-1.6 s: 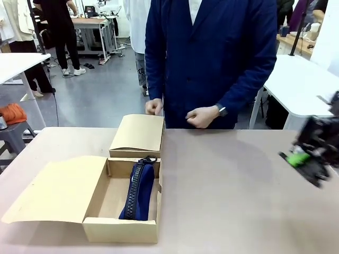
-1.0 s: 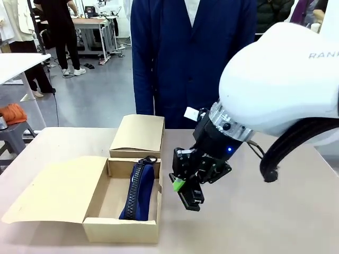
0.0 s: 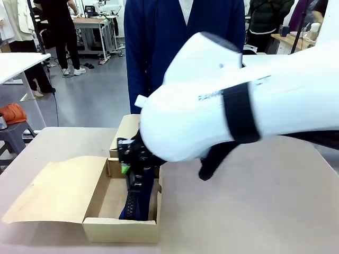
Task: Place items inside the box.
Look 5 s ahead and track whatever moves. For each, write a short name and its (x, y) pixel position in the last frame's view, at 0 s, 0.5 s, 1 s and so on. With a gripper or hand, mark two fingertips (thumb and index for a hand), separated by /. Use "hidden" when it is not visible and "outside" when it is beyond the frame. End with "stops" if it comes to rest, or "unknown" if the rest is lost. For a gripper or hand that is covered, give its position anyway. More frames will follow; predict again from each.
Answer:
black stapler: (135, 176) (124, 188) (115, 199) (109, 208) stops
robot's right gripper: (137, 173)/(124, 171) (117, 203)/(104, 202) (128, 194)/(104, 192) (129, 192)/(102, 190) (132, 192)/(100, 190) (176, 175)/(147, 160) (280, 159)/(271, 123) outside outside outside outside

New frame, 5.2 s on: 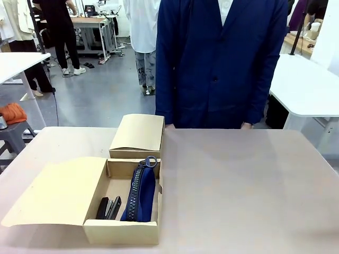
robot's left gripper: outside outside/(4, 135) outside outside outside (7, 171)/(3, 155) (17, 183)/(15, 167) (42, 185)/(44, 170) (42, 176)/(44, 159) (24, 185)/(25, 167) (23, 193)/(23, 176)

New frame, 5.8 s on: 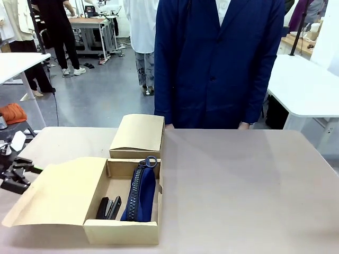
black stapler: (108, 210) (120, 211) (120, 211) (120, 211) hidden hidden hidden hidden hidden hidden hidden
cardboard box with hinged lid: (95, 201) (104, 190) (119, 188) (135, 193) (136, 199) stops
blue zippered pencil case: (140, 193) (150, 195) (150, 195) (150, 195) hidden hidden hidden hidden hidden hidden hidden
hand on the right: (237, 137)/(239, 146) (237, 137)/(240, 146) (239, 137)/(242, 146) (241, 138)/(244, 147) (243, 138)/(245, 147) (244, 139)/(246, 148) (242, 138)/(244, 147) (237, 138)/(240, 147) (232, 137)/(235, 146) (227, 136)/(230, 145) (224, 136)/(226, 145)
robot's left gripper: (43, 189)/(45, 172) (55, 153)/(58, 136) (76, 144)/(88, 126) (116, 180)/(128, 162) (127, 189)/(136, 170) (135, 194)/(142, 173) (134, 187)/(140, 167) (109, 157)/(115, 146) (109, 157)/(115, 146) (97, 148)/(105, 142) (75, 118)/(85, 130)

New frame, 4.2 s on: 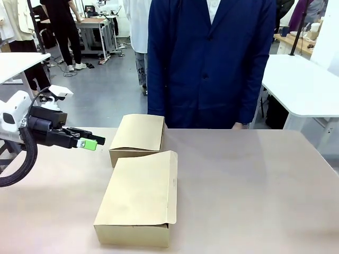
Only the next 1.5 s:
hand on the right: (230, 137)/(233, 146) (225, 136)/(227, 145) stops
robot's left gripper: (109, 157)/(115, 146) (96, 141)/(104, 139) (60, 114)/(70, 134) (62, 113)/(72, 132)

